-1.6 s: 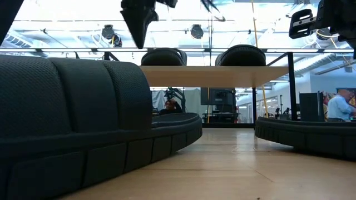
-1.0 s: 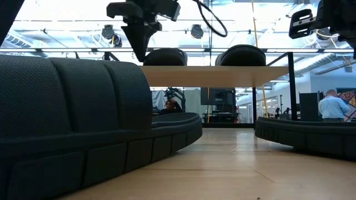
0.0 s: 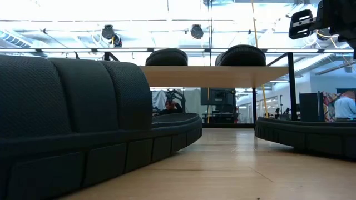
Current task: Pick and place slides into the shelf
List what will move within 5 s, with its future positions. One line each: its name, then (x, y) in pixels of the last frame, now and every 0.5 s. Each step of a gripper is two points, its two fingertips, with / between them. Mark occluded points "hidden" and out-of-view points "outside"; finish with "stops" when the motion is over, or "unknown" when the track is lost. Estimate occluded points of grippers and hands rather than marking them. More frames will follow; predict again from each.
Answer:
robot's left gripper: outside outside (117, 17)/(117, 17) outside (82, 15)/(82, 15) outside outside outside outside outside outside
robot's right gripper: outside outside (323, 1)/(323, 1) outside (322, 1)/(322, 1) (319, 6)/(319, 6) outside outside outside outside outside

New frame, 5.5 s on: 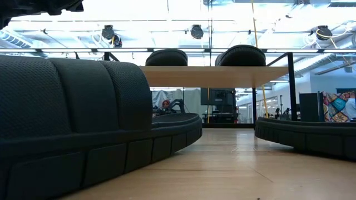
black slide sandal: (317, 137) (317, 137) (317, 137) (317, 137) (317, 137) (317, 137) (313, 132) (305, 124) (298, 116) (297, 121) (295, 126)
robot's left gripper: outside outside outside outside (92, 2)/(91, 2) stops
robot's right gripper: outside outside outside outside outside outside outside outside (285, 88)/(283, 89) (298, 78)/(274, 88) (310, 40)/(274, 53)

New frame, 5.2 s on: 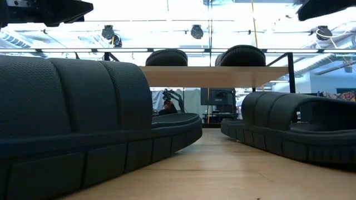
black slide sandal: (295, 128) (295, 128) (295, 128) (294, 128) (293, 128) (291, 128) (289, 125) (284, 119) (280, 113) (274, 116) (268, 120)
robot's right gripper: (328, 13)/(297, 25) (325, 87)/(317, 85) (325, 97)/(325, 97) (352, 101)/(345, 98) (329, 105)/(305, 86) (308, 138)/(298, 113) (302, 116)/(301, 115) (282, 85)/(282, 85) (271, 101)/(271, 101) (265, 124)/(265, 114) (265, 90)/(265, 82)

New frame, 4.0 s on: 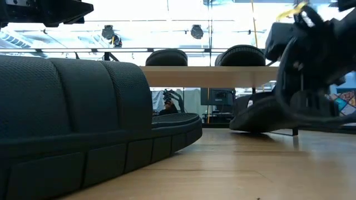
black slide sandal: (280, 113) (274, 116) (268, 120) (261, 124) (260, 124) (258, 123) (257, 123) stops
robot's right gripper: (271, 101)/(271, 101) (265, 124)/(265, 114) (265, 90)/(265, 82) (270, 122)/(270, 121) (270, 144)/(270, 144) (269, 140)/(269, 140) (275, 48)/(275, 48) (281, 86)/(281, 86) (266, 134)/(266, 134) (258, 137)/(258, 137) (265, 74)/(265, 74)

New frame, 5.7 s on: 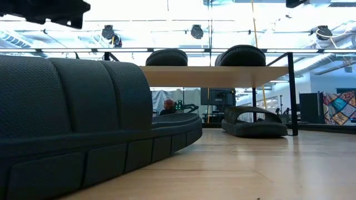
black slide sandal: (86, 126) (86, 126) (86, 126) (86, 126) (87, 123) (96, 128) (116, 92) (136, 56) (147, 80) (157, 104) (155, 115)
robot's left gripper: (89, 4)/(87, 3) outside outside (47, 33)/outside (105, 65)/(17, 107) (109, 107)/(68, 139) (87, 74)/(85, 76) (145, 60)/(145, 61) (163, 89)/(164, 90) (158, 101)/(159, 102) (152, 116)/(153, 118)

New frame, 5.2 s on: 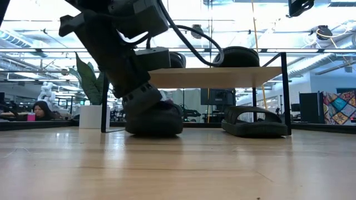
black slide sandal: (154, 119) (154, 122) (156, 117) (157, 122) (161, 122) (166, 123) stops
robot's left gripper: (153, 118)/(156, 123) (152, 115)/(158, 128) (155, 103)/(159, 116) (149, 110)/(157, 126) (151, 112)/(157, 127) (156, 90)/(160, 107) (168, 79)/(166, 82) (166, 104)/(166, 104) (106, 30)/(106, 30) (94, 48)/(94, 48) (92, 64)/(92, 64)
robot's right gripper: outside outside outside outside outside outside outside outside outside outside (284, 21)/(284, 21)

